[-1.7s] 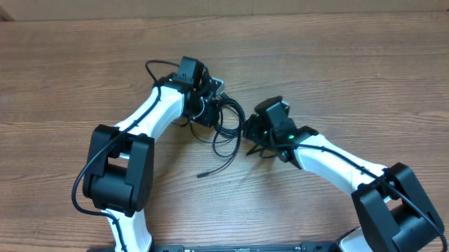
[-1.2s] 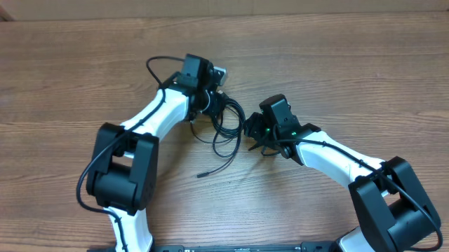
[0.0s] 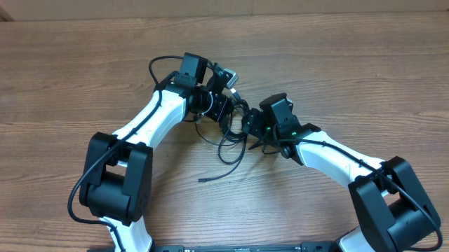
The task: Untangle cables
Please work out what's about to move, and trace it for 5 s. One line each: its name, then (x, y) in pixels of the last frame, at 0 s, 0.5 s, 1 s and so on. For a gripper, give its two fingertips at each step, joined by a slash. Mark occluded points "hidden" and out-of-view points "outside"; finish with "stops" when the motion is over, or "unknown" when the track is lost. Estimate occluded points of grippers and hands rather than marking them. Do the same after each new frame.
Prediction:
robot's left gripper: (232, 108)/(233, 108) (228, 104)/(228, 104) (228, 105)/(228, 105) (225, 105)/(225, 105) (235, 110)/(235, 111) (233, 108)/(236, 112) (221, 107)/(235, 113) (203, 103)/(224, 109) (192, 103)/(215, 106) (187, 102)/(210, 104) (187, 102)/(210, 104)
robot's right gripper: (245, 120)/(268, 131) (245, 119)/(269, 132) (243, 119)/(265, 130) (244, 122)/(262, 128) (250, 121)/(265, 123) (255, 127)/(271, 129) (251, 127)/(277, 133) stops

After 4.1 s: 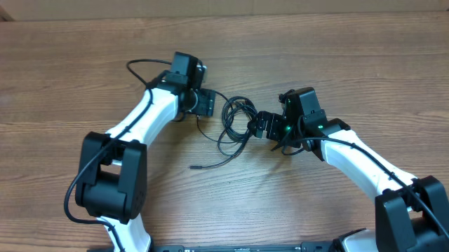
robot's left gripper: (188, 102)/(212, 105) (187, 102)/(210, 104) (187, 102)/(210, 104) (187, 102)/(210, 104) (186, 102)/(210, 104) (186, 102)/(211, 104) (188, 102)/(214, 104) (207, 103)/(230, 108) (226, 105)/(244, 112) (231, 113)/(232, 114) (224, 109)/(231, 112)
robot's right gripper: (250, 126)/(276, 133) (250, 126)/(276, 133) (250, 126)/(276, 133) (250, 126)/(276, 133) (250, 126)/(276, 133) (250, 126)/(276, 133) (250, 126)/(276, 133) (250, 126)/(276, 133) (250, 123)/(275, 133) (260, 128)/(275, 134) (249, 134)/(255, 136)

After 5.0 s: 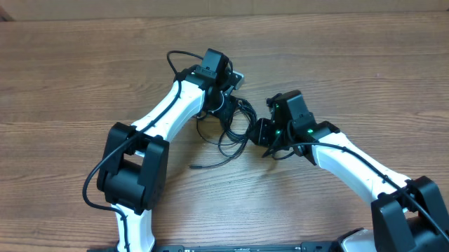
tangled black cables: (235, 126) (235, 126) (234, 127) (233, 127) (232, 127) (230, 127) (228, 128) (226, 129) (225, 127) (225, 124) (222, 120)
robot's left gripper: (224, 109)/(231, 112) (217, 112)/(233, 115) (225, 114)/(238, 116) (227, 115)/(236, 117) (228, 115)/(235, 117) (227, 116)/(231, 116) (226, 115)/(230, 116) (226, 115)/(230, 116) (225, 115)/(229, 116) (220, 114)/(222, 115) (209, 111)/(212, 111)
robot's right gripper: (249, 134)/(255, 136) (254, 120)/(262, 122) (250, 124)/(257, 125) (248, 123)/(256, 124) (250, 123)/(252, 124) (245, 123)/(253, 126) (238, 127)/(243, 129) (235, 124)/(240, 125) (237, 124)/(237, 124) (230, 126)/(230, 126) (238, 126)/(238, 126)

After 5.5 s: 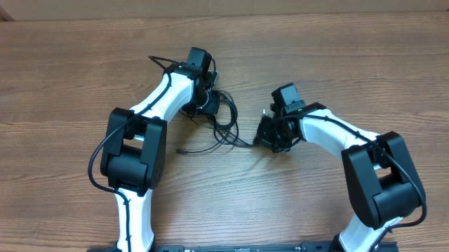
tangled black cables: (220, 122) (222, 124) (222, 124) (222, 125) (210, 123) (213, 125) stops
robot's left gripper: (208, 111)/(212, 111) (210, 112)/(216, 112) (204, 108)/(211, 109) (208, 109)/(211, 109) (191, 108)/(193, 109) (197, 108)/(206, 109) (194, 96)/(204, 97) (190, 106)/(202, 108) (190, 105)/(201, 106) (190, 105)/(201, 106) (186, 105)/(198, 106)
robot's right gripper: (258, 142)/(259, 143) (257, 139)/(268, 144) (249, 123)/(263, 128) (246, 126)/(264, 132) (255, 131)/(277, 137) (254, 131)/(279, 137) (251, 128)/(275, 135) (236, 130)/(260, 134) (222, 127)/(249, 131) (225, 127)/(255, 132) (242, 123)/(273, 130)

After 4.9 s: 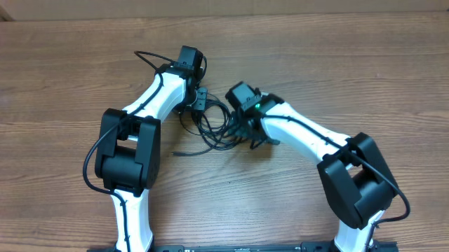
tangled black cables: (213, 126) (213, 126) (213, 126) (213, 126) (214, 126) (215, 125) (213, 125) (211, 126) (212, 126) (210, 123) (205, 119)
robot's left gripper: (186, 105)/(198, 106) (185, 105)/(197, 106) (185, 105)/(197, 106) (185, 105)/(197, 106) (185, 105)/(197, 106) (185, 105)/(197, 106) (185, 105)/(197, 106) (185, 105)/(197, 106) (185, 105)/(197, 106) (175, 106)/(188, 107) (150, 110)/(164, 108)
robot's right gripper: (239, 127)/(270, 133) (249, 126)/(272, 133) (238, 131)/(256, 139) (240, 136)/(259, 144) (234, 129)/(257, 137) (246, 123)/(267, 134) (239, 128)/(260, 137) (236, 132)/(255, 140) (244, 137)/(252, 140) (255, 140)/(255, 140) (295, 144)/(295, 144)

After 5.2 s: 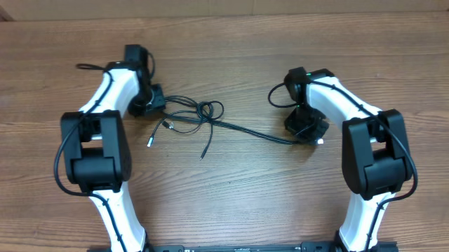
tangled black cables: (202, 118) (210, 122) (265, 129) (272, 130) (272, 130) (274, 128) (258, 126) (252, 127) (255, 132) (253, 128) (247, 120)
robot's left gripper: (146, 112)/(159, 108) (146, 113)/(158, 108) (144, 109)/(160, 102) (215, 113)/(230, 112) (236, 121)/(252, 123) (242, 120)/(242, 120) (216, 114)/(217, 114) (228, 116)/(228, 116) stops
robot's right gripper: (306, 142)/(306, 142) (329, 141)/(329, 141) (351, 144)/(351, 144) (307, 135)/(307, 136) (304, 137)/(304, 137) (306, 146)/(309, 147) (290, 130)/(295, 132) (252, 115)/(258, 117) (249, 123)/(257, 125) (249, 124)/(250, 124) (245, 100)/(245, 100)

